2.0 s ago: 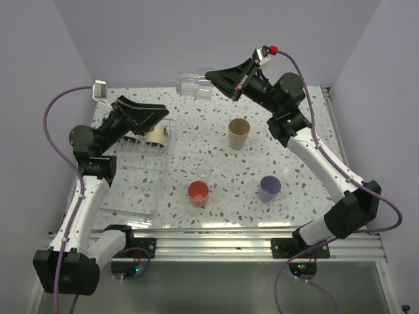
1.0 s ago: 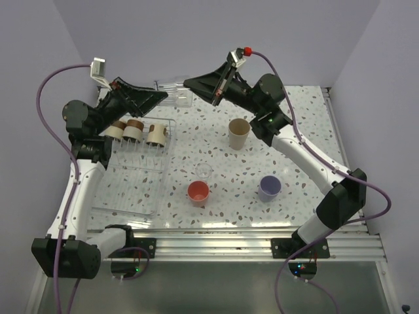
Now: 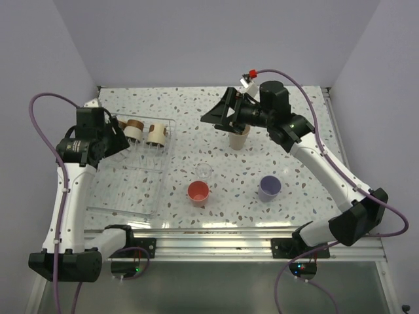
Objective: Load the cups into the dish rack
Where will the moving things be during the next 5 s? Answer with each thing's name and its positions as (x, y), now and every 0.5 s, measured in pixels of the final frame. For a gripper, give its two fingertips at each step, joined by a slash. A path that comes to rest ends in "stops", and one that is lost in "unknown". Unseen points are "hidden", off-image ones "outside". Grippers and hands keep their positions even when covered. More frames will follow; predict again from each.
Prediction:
large clear cup: (118, 148) (110, 171) (108, 170) (104, 168) (103, 168) (103, 168) (103, 168) (103, 168) (103, 168) hidden hidden
coral red cup: (198, 194) (198, 194) (198, 194) (198, 194) (198, 194) (198, 194) (198, 194) (197, 194) (195, 197) (183, 170) (165, 124)
robot's left gripper: (107, 151)/(125, 143) (98, 176)/(114, 167) (96, 171)/(111, 162) (91, 170)/(106, 161) (90, 170)/(106, 159) (76, 161)/(97, 147) (78, 151)/(99, 135) (79, 144)/(102, 126) (89, 161)/(113, 145) (96, 170)/(121, 157) (130, 149)/(146, 149)
robot's right gripper: (202, 119)/(215, 126) (205, 131)/(219, 136) (204, 134)/(218, 140) (204, 136)/(218, 142) (205, 139)/(219, 145) (207, 142)/(222, 146) (197, 177)/(216, 168) (205, 192)/(222, 183) (204, 194)/(207, 193) (198, 178)/(199, 178) (175, 119)/(176, 119)

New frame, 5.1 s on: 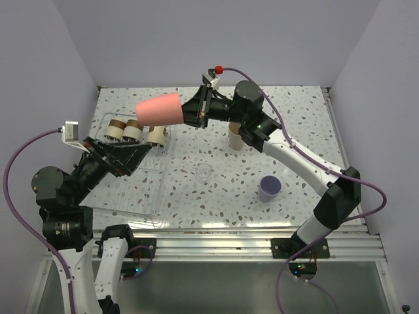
coral red cup: (160, 110) (162, 113) (154, 128) (153, 128) (150, 127) (141, 132) (127, 154) (122, 168) stops
robot's left gripper: (137, 141)/(149, 143) (140, 127)/(146, 134) (139, 125)/(145, 129) (140, 124)/(145, 128) (140, 123)/(144, 126) (126, 125)/(137, 119) (109, 153)/(125, 145) (109, 170)/(125, 164) (112, 165)/(128, 160) stops
robot's right gripper: (169, 115)/(169, 116) (169, 120)/(169, 121) (161, 135)/(161, 135) (159, 136)/(159, 136) (158, 135)/(158, 136) (180, 141)/(195, 147) (203, 158)/(222, 158) (206, 161)/(225, 159) (203, 164)/(222, 162) (199, 162)/(219, 160) (199, 161)/(219, 159)

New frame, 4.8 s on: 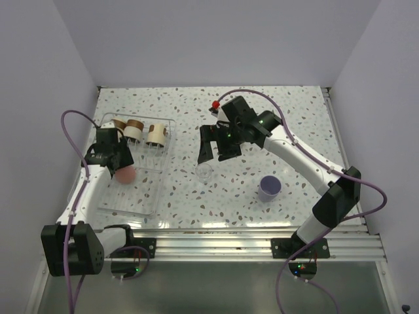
tall beige cup: hidden hidden hidden (239, 133) (239, 133) (239, 134) (241, 132) (232, 109) (213, 121) (200, 130) (196, 132)
robot's left gripper: (111, 165)/(127, 161) (110, 164)/(126, 159) (105, 164)/(128, 155) (92, 139)/(117, 127) (98, 160)/(122, 147) (100, 176)/(122, 162) (101, 177)/(123, 162) (110, 162)/(132, 149) (127, 146)/(146, 139) (149, 142)/(161, 141) (162, 138)/(168, 140)
robot's right gripper: (199, 161)/(219, 159) (200, 162)/(220, 160) (203, 163)/(222, 160) (199, 150)/(219, 148) (216, 114)/(237, 114) (229, 131)/(241, 130) (228, 132)/(228, 132) (224, 106)/(225, 106) (205, 125)/(206, 125) (210, 125)/(210, 125) (205, 132)/(206, 132)

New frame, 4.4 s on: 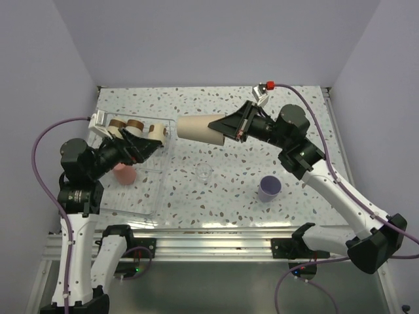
tall beige cup: (201, 130) (197, 132) (193, 134) (189, 135) (188, 132) (187, 132) (186, 131) (181, 129) (149, 156) (138, 172) (143, 171)
robot's left gripper: (146, 142)/(160, 141) (160, 139)/(167, 140) (169, 136)/(173, 140) (174, 134)/(176, 137) (174, 132)/(175, 134) (173, 132)/(176, 134) (173, 130)/(175, 132) (163, 129)/(172, 129) (129, 155)/(146, 152) (123, 168)/(140, 165) (129, 166)/(145, 163)
robot's right gripper: (209, 125)/(210, 125) (206, 131)/(206, 132) (203, 132)/(203, 132) (198, 131)/(198, 131) (197, 128)/(197, 129) (196, 130)/(196, 130) (195, 129)/(195, 129) (198, 135)/(212, 139) (222, 152)/(244, 152) (219, 156)/(241, 155) (219, 157)/(242, 156)

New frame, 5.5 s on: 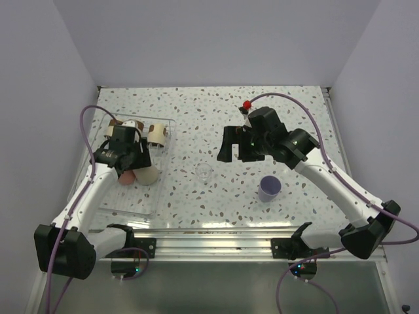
small clear cup: (204, 172) (204, 172) (204, 172) (204, 172) (206, 172) (201, 166) (170, 150) (151, 143) (149, 148) (144, 157) (135, 166)
robot's left gripper: (130, 165)/(148, 162) (129, 157)/(152, 153) (118, 141)/(143, 134) (109, 159)/(135, 150) (107, 167)/(132, 156) (108, 172)/(133, 160) (132, 164)/(151, 156) (134, 161)/(149, 157) (132, 158)/(145, 154) (137, 155)/(146, 152) (138, 156)/(145, 153)
robot's right gripper: (218, 158)/(241, 156) (212, 159)/(234, 158) (190, 168)/(205, 164) (194, 173)/(203, 170) (199, 177)/(202, 175) (203, 171)/(204, 171) (170, 142)/(171, 142) (153, 138)/(153, 139) (157, 142)/(157, 143) (155, 148)/(155, 149) (155, 149)/(155, 154)

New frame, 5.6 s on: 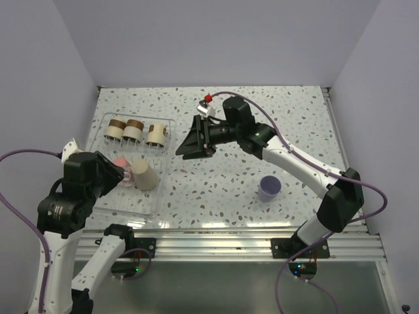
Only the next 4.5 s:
small clear cup: (126, 177) (128, 185) (140, 197) (142, 195) (144, 199) stops
purple cup: (269, 188) (269, 188) (269, 188) (269, 188) (269, 188) (269, 188) (269, 188) (269, 188) (267, 182) (210, 139)
robot's left gripper: (111, 178)/(122, 169) (116, 187)/(128, 180) (131, 199)/(142, 193) (134, 197)/(145, 191) (133, 197)/(150, 189) (124, 172)/(142, 163) (123, 157)/(141, 149) (123, 157)/(140, 150) (123, 157)/(140, 150) (134, 150)/(154, 145)
robot's right gripper: (176, 154)/(183, 158) (182, 160)/(189, 163) (183, 160)/(189, 163) (185, 160)/(192, 163) (188, 161)/(195, 164) (219, 158)/(236, 154) (251, 176)/(269, 171) (258, 189)/(267, 186) (259, 184)/(259, 184) (209, 135)/(210, 135)

